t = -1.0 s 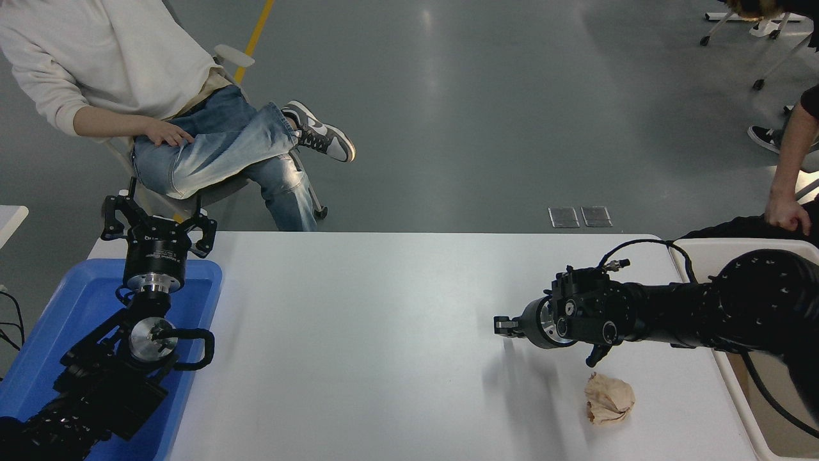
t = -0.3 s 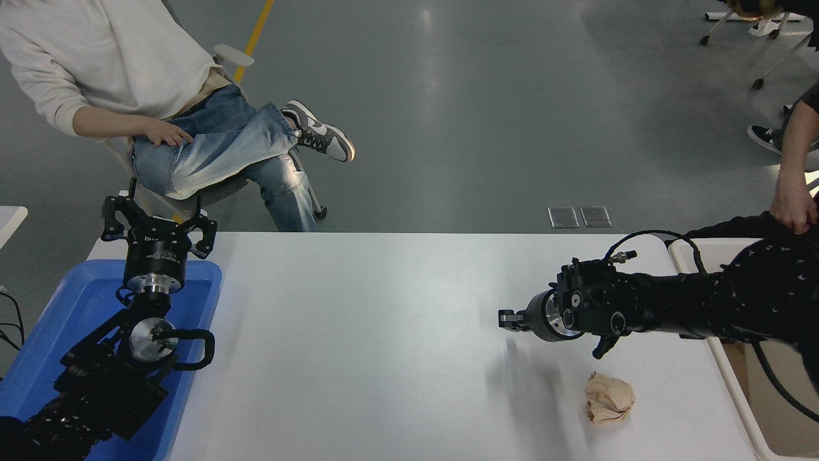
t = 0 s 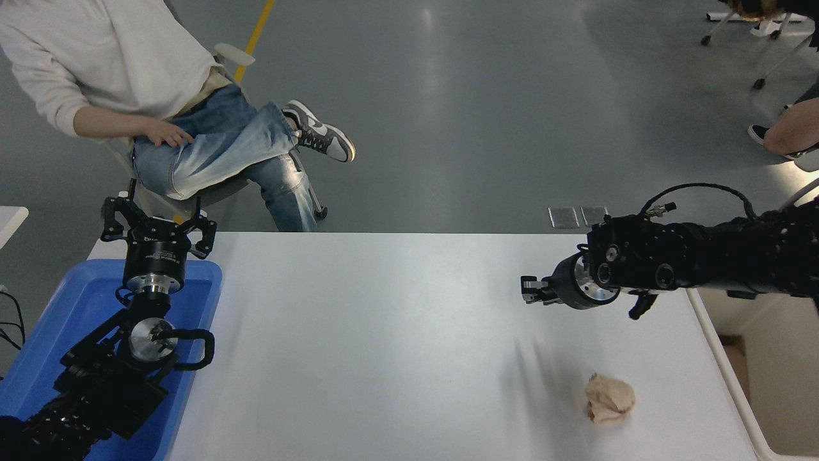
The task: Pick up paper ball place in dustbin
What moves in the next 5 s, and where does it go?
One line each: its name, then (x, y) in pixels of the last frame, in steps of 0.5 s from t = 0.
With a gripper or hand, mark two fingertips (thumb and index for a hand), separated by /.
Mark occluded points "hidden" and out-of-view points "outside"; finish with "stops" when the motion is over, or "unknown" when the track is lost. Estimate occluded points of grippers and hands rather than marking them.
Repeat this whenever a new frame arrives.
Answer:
crumpled brown paper ball: (609, 400) (609, 400) (609, 400) (609, 400) (609, 400) (609, 400) (609, 401) (597, 406) (639, 337) (709, 253) (741, 237)
human hand on the left: (183, 131)/(193, 140) (183, 131)/(193, 140) (183, 131)/(193, 140) (183, 131)/(193, 140) (183, 131)/(193, 141) (172, 126)/(182, 133) (104, 107)/(115, 112) (63, 96)/(75, 106) (38, 133)/(39, 151) stops
robot's right gripper: (513, 298)/(561, 302) (574, 251)/(633, 253) (647, 222)/(720, 226) (682, 249)/(760, 248) (668, 335)/(730, 328) (607, 376)/(658, 374) (595, 385)/(631, 386) (599, 395)/(599, 395) (633, 322)/(633, 322) (709, 230)/(709, 230) (745, 211)/(745, 211)

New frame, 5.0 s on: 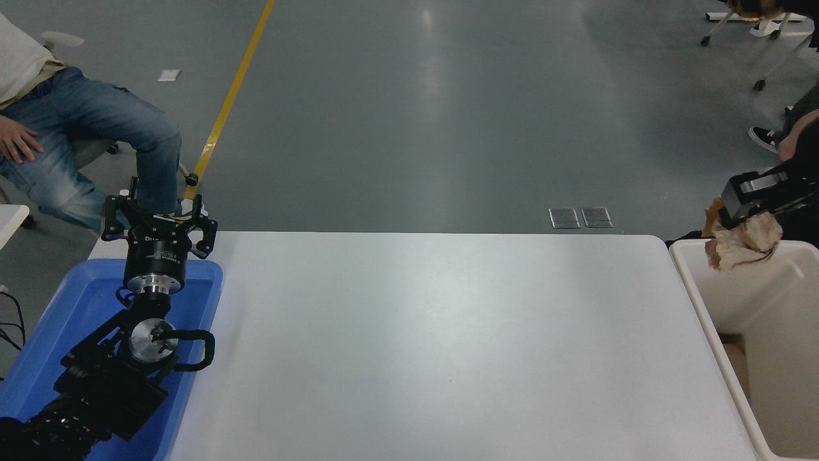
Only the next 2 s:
robot's right gripper: (747, 211)/(747, 211) outside outside (807, 323)/outside (768, 271)/outside

